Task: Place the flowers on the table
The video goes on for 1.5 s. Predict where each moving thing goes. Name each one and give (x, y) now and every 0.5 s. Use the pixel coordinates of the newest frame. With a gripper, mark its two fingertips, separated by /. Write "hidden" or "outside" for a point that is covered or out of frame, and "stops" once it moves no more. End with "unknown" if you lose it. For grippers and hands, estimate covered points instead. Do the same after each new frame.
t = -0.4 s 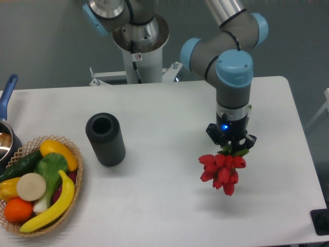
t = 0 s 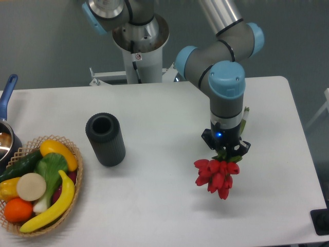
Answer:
bunch of red tulips: (222, 163) (213, 168) (209, 177) (206, 183)
black two-finger gripper: (221, 154)/(229, 157) (212, 161)/(221, 164) (206, 160)/(225, 168) (201, 157)/(230, 170)

